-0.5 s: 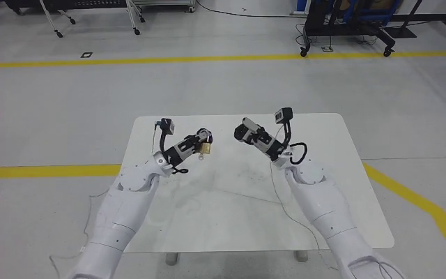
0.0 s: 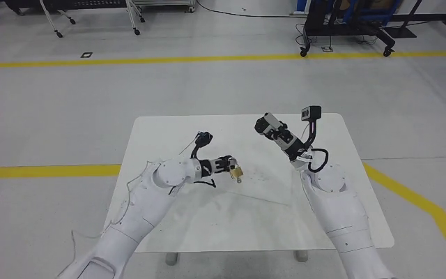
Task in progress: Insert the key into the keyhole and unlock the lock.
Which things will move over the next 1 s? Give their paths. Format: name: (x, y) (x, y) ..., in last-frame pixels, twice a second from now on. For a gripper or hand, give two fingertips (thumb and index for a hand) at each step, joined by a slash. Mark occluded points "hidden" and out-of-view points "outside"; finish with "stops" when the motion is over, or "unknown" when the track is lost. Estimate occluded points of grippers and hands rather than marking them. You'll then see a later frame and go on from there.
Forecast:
robot's left gripper: (236, 161)/(236, 161) (235, 169)/(242, 168) (193, 132)/(213, 130)

